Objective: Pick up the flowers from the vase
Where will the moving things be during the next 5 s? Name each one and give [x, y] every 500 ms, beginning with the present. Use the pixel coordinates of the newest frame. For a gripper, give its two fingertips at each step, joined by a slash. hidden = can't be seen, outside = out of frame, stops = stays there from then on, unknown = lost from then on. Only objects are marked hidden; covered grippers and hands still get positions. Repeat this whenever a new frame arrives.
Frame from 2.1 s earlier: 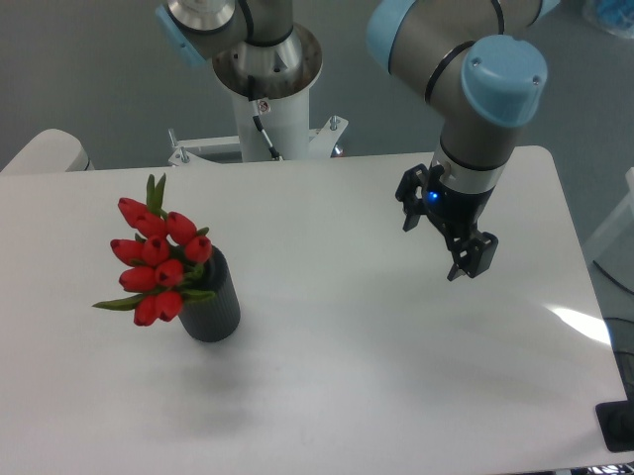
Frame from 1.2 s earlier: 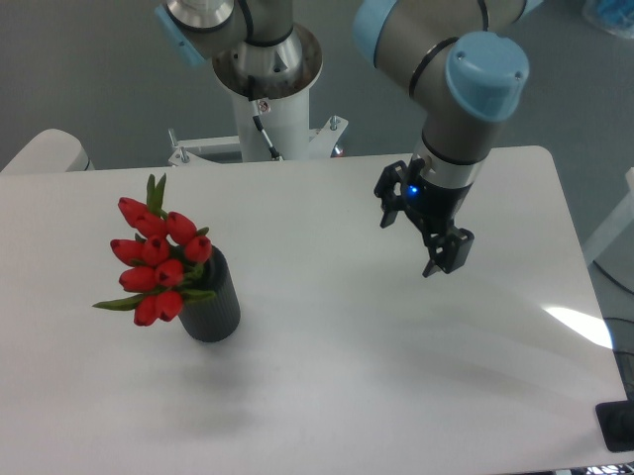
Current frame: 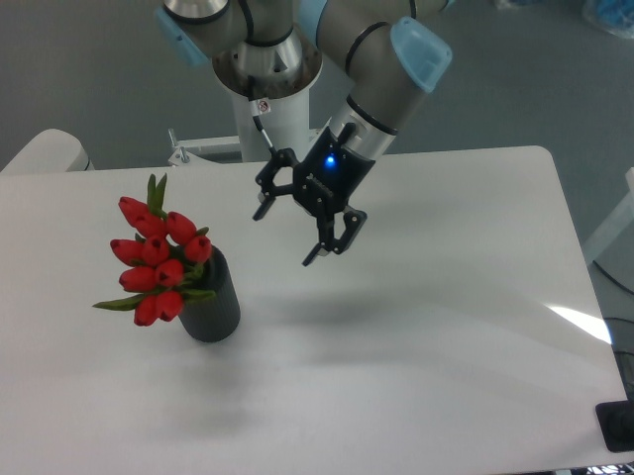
red tulip bouquet: [161, 261] [161, 261] [161, 261] [161, 261] [161, 262] [160, 262] [160, 263] [151, 259] [149, 258] [151, 260] [157, 260]
gripper: [308, 261]/[262, 220] [238, 248]/[198, 202] [220, 271]/[183, 226] [213, 276]/[177, 230] [197, 278]/[161, 231] [189, 283]/[154, 235] [189, 283]/[154, 235] [180, 280]/[154, 244] [177, 277]/[157, 249] [177, 276]/[158, 250] [178, 273]/[163, 253]

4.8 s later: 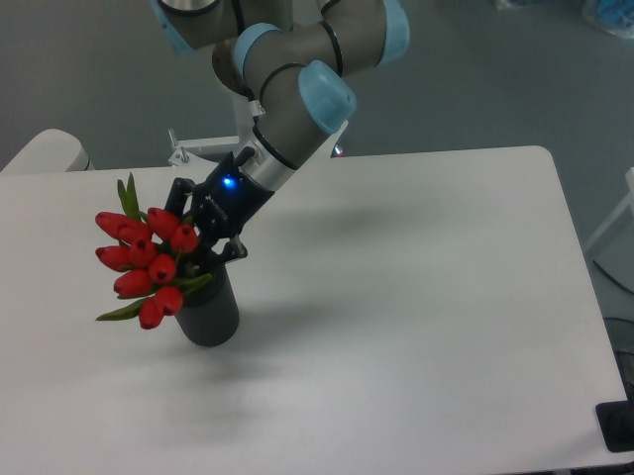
red tulip bouquet: [153, 259] [162, 261] [162, 245] [162, 229] [162, 213] [178, 204] [190, 196] [206, 184] [289, 197] [373, 210] [430, 224]
gripper: [175, 273]/[160, 253] [186, 276]/[168, 255] [177, 265]/[157, 244] [167, 244]/[147, 224] [175, 234]/[155, 216] [191, 227]/[170, 208] [197, 219]/[179, 204] [208, 207]/[190, 192] [273, 203]/[254, 190] [368, 222]/[351, 213] [421, 246]/[405, 238]

